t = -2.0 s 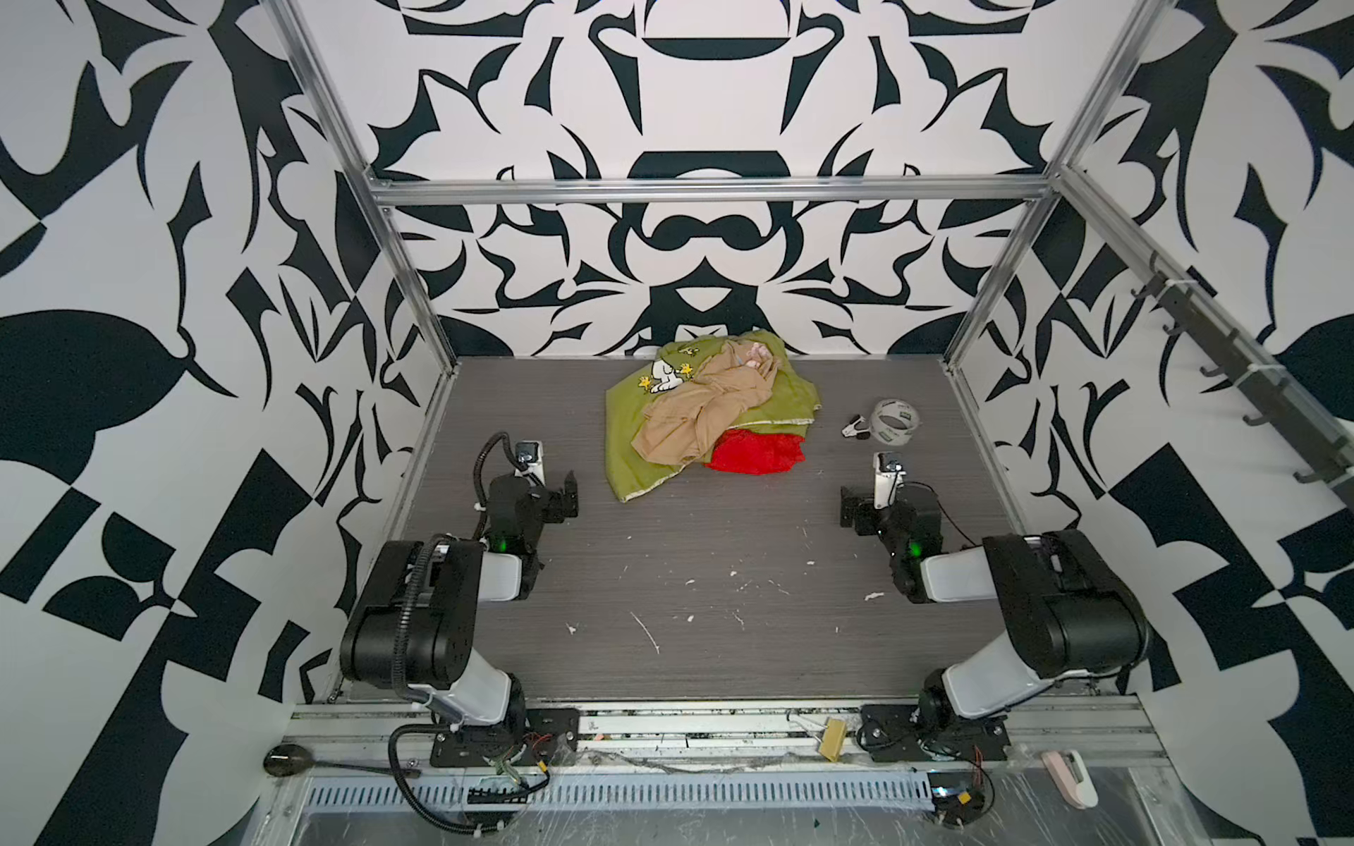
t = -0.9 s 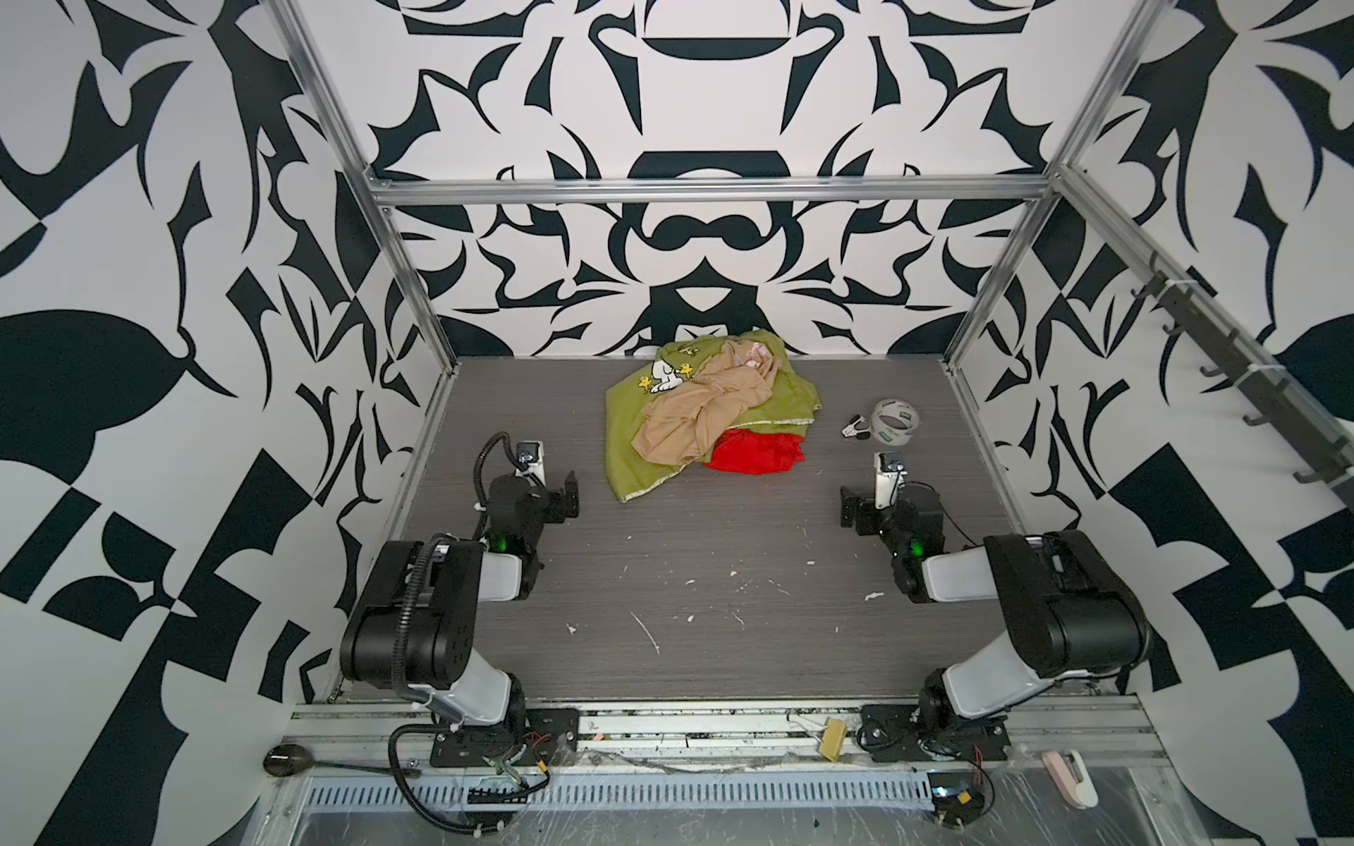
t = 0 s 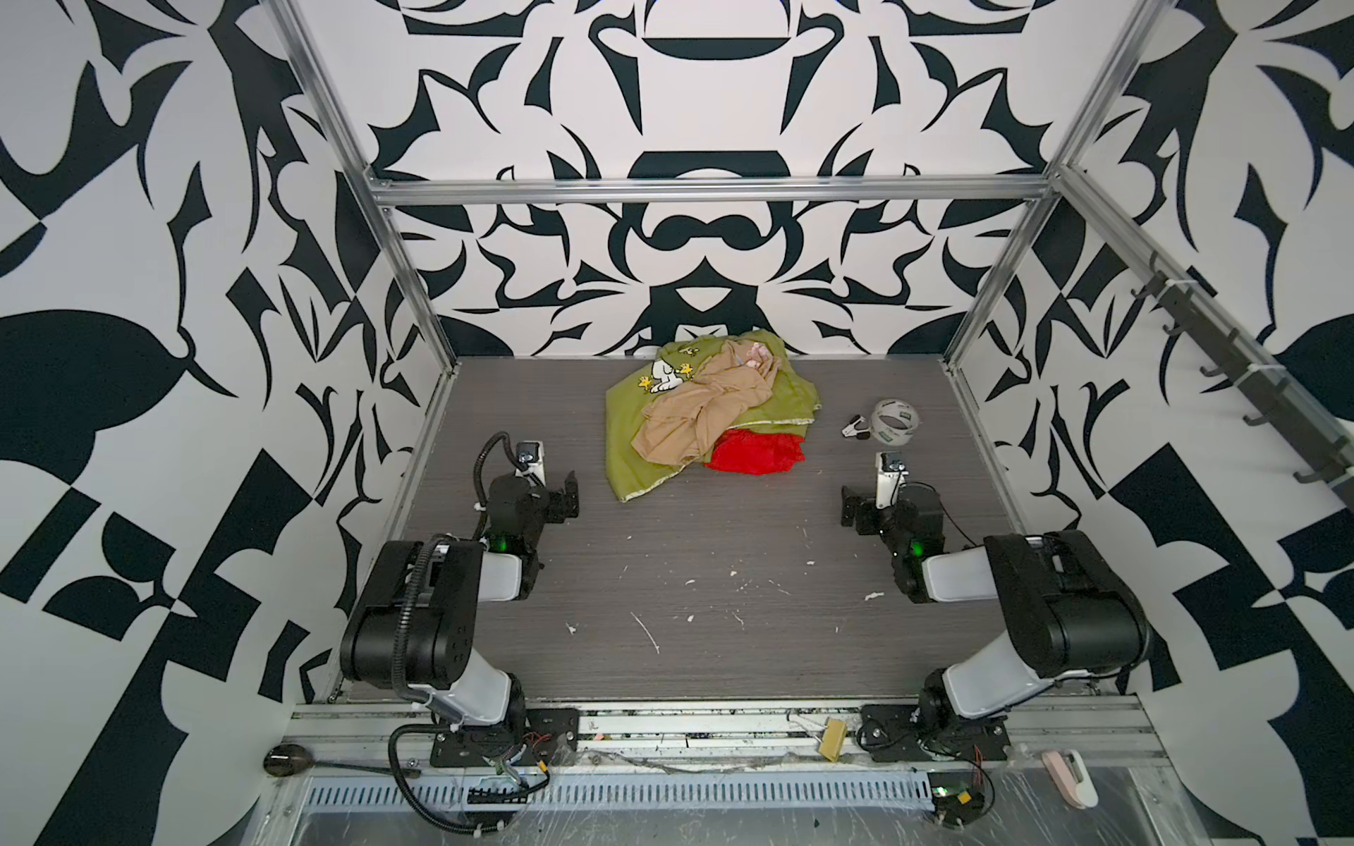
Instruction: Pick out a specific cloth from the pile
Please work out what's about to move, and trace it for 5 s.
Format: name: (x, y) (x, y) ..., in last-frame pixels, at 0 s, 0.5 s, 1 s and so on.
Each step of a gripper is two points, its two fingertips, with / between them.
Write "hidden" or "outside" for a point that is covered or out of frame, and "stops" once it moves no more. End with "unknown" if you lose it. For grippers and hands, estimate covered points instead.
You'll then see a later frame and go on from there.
robot's left gripper: (523, 471)/(572, 472) (523, 471)/(572, 472) (523, 471)/(572, 472) (523, 469)/(574, 470) (537, 446)/(589, 450) (564, 452)/(612, 448) (605, 461)/(645, 453) (634, 466)/(669, 456) stops
robot's right gripper: (845, 489)/(895, 487) (845, 489)/(896, 487) (845, 489)/(896, 487) (839, 490)/(890, 485) (852, 461)/(907, 461) (832, 445)/(886, 451) (810, 462)/(851, 471) (792, 453)/(812, 459) (785, 447)/(799, 453) (780, 446)/(790, 452) (780, 447)/(783, 449)

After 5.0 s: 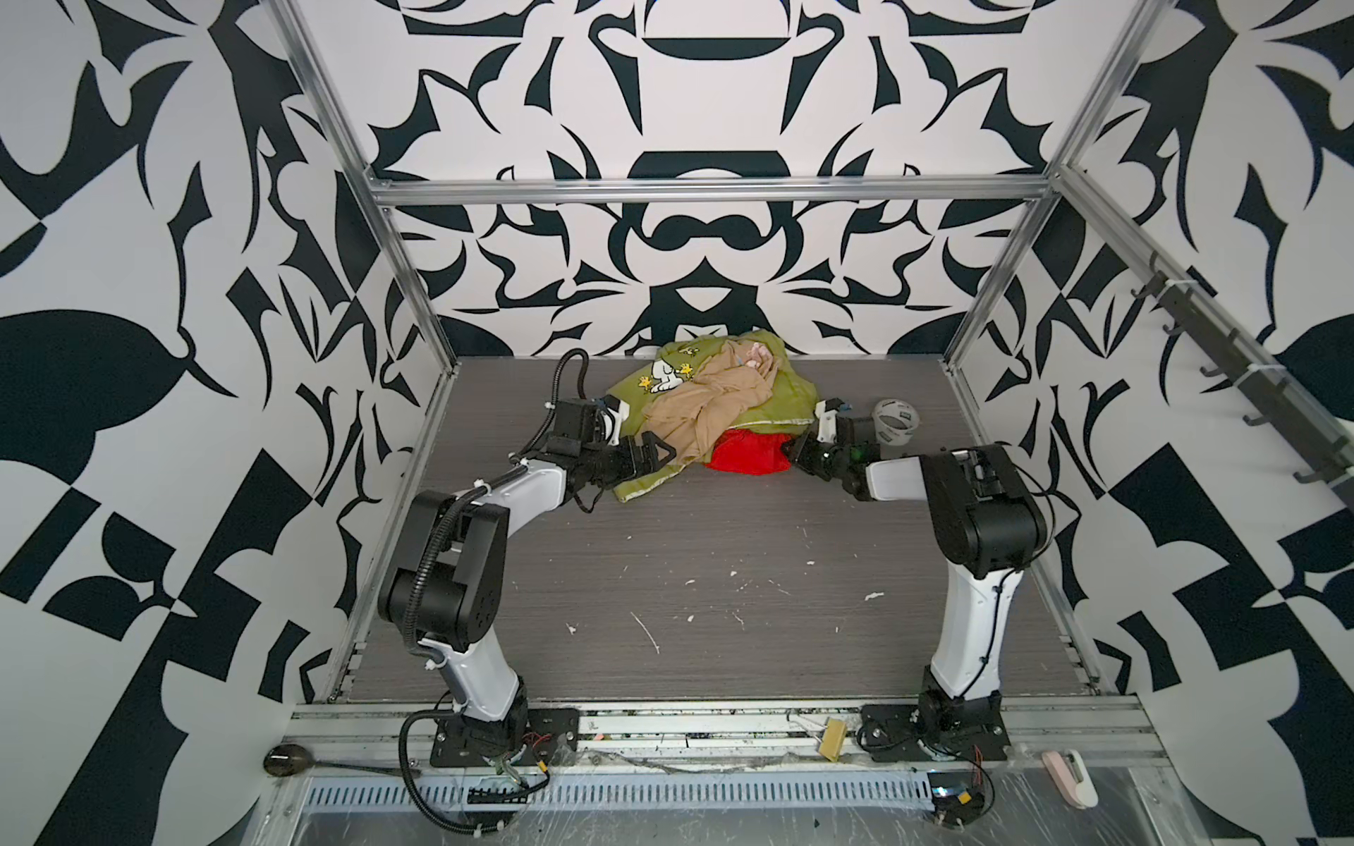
robot's left gripper: (644, 466)/(676, 453) (647, 462)/(678, 448) (651, 457)/(682, 443) (650, 450)/(682, 437) (648, 448)/(681, 436) (648, 449)/(681, 437) (648, 448)/(681, 435) (648, 443)/(680, 432) (662, 443)/(694, 437) (700, 426)/(730, 439) (713, 410)/(741, 430)
robot's right gripper: (780, 446)/(783, 448) (780, 445)/(781, 445) (780, 435)/(780, 435) (774, 423)/(775, 423) (769, 411)/(769, 412) (768, 399)/(769, 399) (766, 391)/(767, 391) (763, 382)/(763, 382) stops

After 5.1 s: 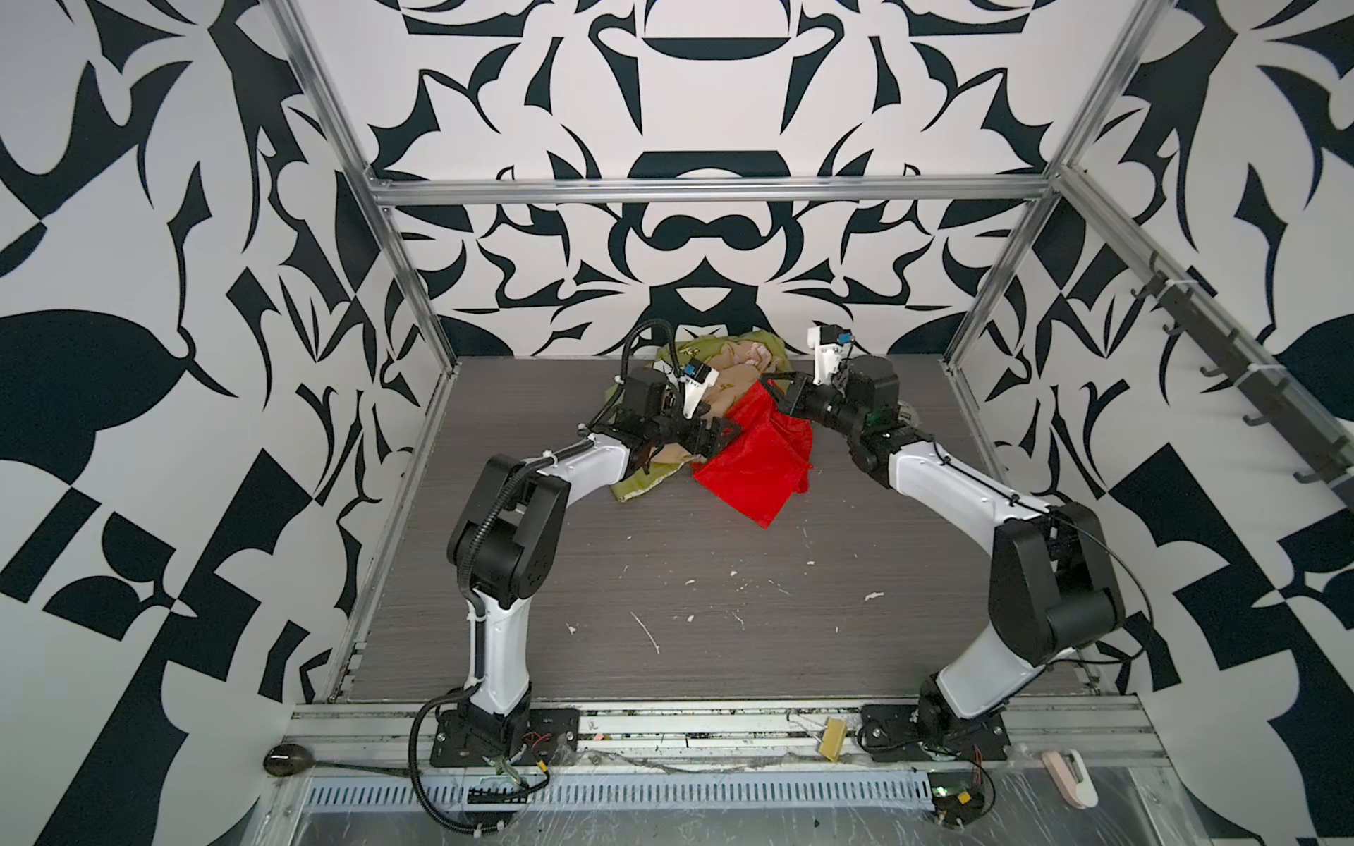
red cloth: (757, 457) (757, 457) (758, 456) (764, 452) (767, 449) (770, 446) (767, 446) (764, 441) (766, 427) (762, 427) (747, 499)
robot's left gripper: (715, 408)/(743, 428) (735, 411)/(745, 419) (742, 412)/(743, 413) (741, 408)/(741, 408) (739, 403)/(739, 403) (742, 391)/(742, 391) (742, 383)/(743, 383) (748, 365)/(749, 365) (747, 350)/(748, 351) (746, 351)/(746, 352) (724, 387)/(724, 388)
robot's right gripper: (760, 378)/(761, 378) (761, 378)/(761, 378) (764, 376)/(765, 377) (769, 369)/(770, 369) (779, 362)/(780, 362) (790, 353)/(791, 353) (797, 351)/(797, 351) (805, 333)/(806, 333) (808, 316)/(809, 316) (823, 303)/(824, 303) (809, 347)/(809, 346)

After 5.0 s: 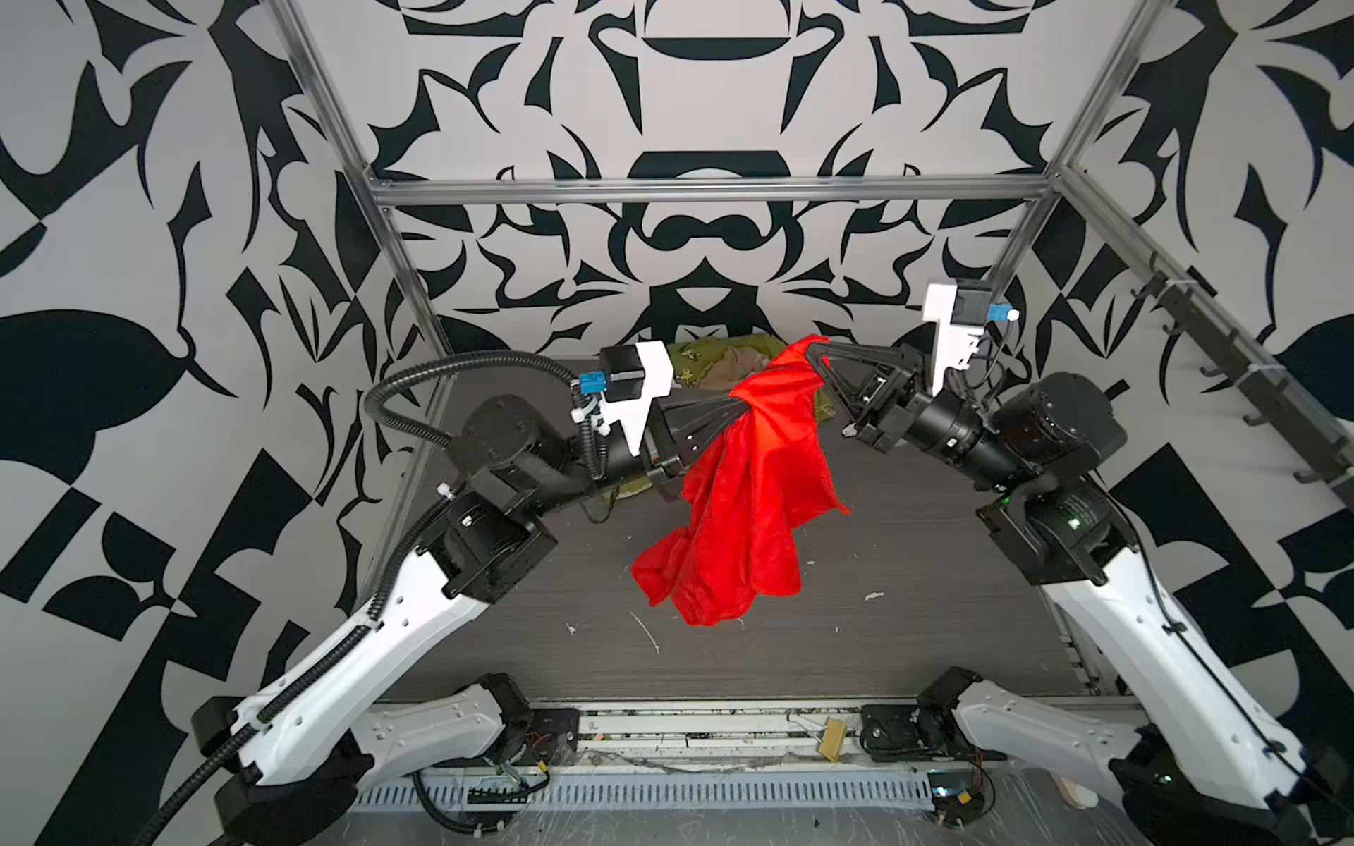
red cloth: (747, 499) (747, 540) (749, 554) (735, 572) (725, 584) (725, 593) (721, 601) (710, 601) stops
robot's left gripper: (724, 387)/(724, 388) (725, 447)/(726, 448) (730, 489)/(730, 490) (715, 520)/(716, 520) (682, 524)/(683, 525) (664, 543)/(665, 544) (655, 575)/(656, 576) (631, 602)/(632, 603) (608, 599)/(639, 602) (599, 556)/(649, 566) (644, 557)/(692, 577)
robot's right gripper: (809, 347)/(809, 346) (817, 413)/(817, 412) (793, 449)/(794, 448) (759, 465)/(760, 465) (757, 481)/(758, 481) (755, 502)/(756, 501) (730, 528)/(731, 528) (715, 529)/(742, 520) (722, 524)/(749, 512) (754, 510)/(783, 497) (740, 557)/(762, 537)

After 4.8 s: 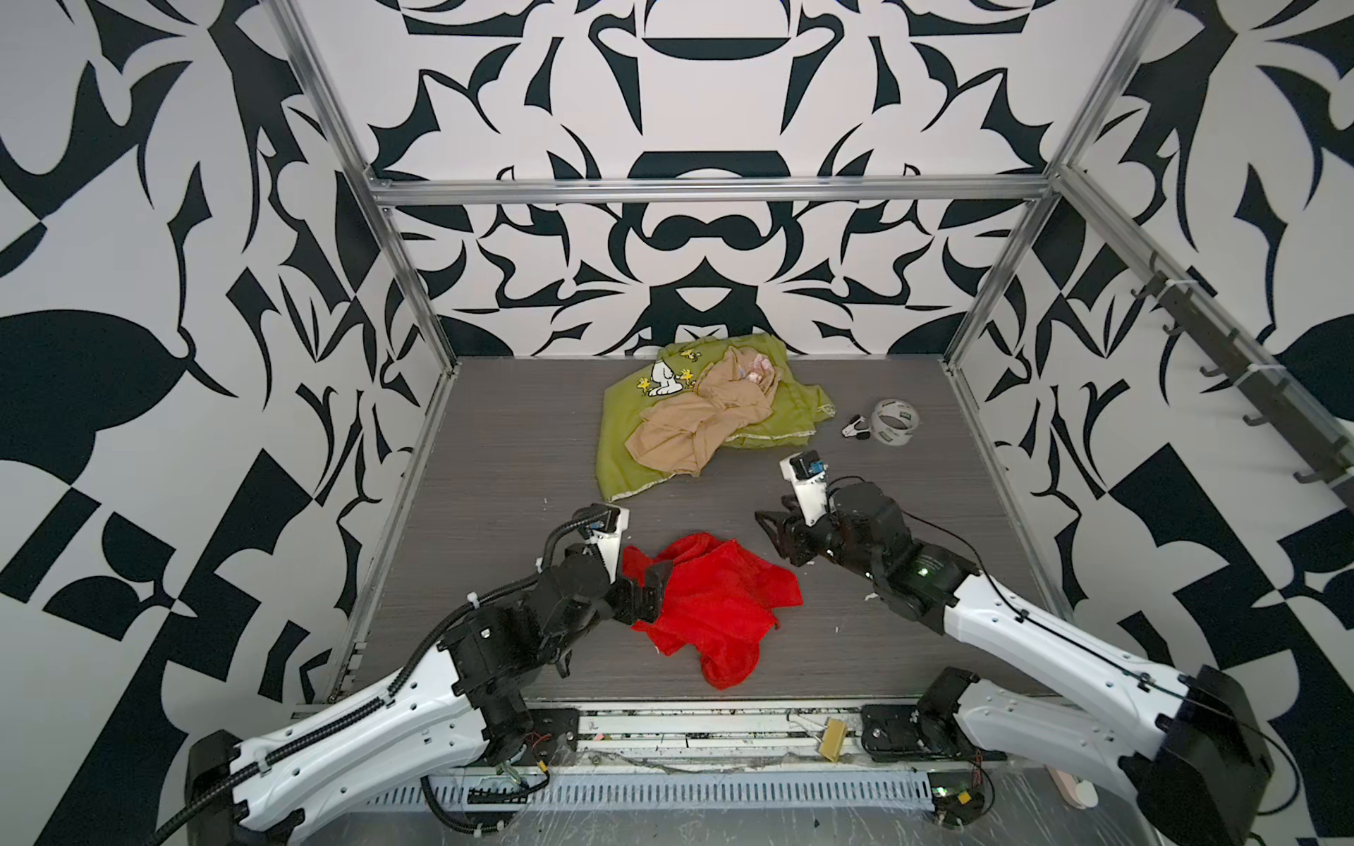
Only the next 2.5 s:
robot's left gripper: (616, 545)/(667, 562) (657, 579)/(702, 598) (632, 592)/(676, 597) (597, 529)/(650, 533) (507, 502)/(558, 502) (522, 477)/(569, 480)
robot's right gripper: (756, 517)/(780, 502) (730, 608)/(751, 580) (716, 623)/(741, 596) (760, 542)/(804, 513) (845, 502)/(895, 493) (846, 497)/(899, 493)

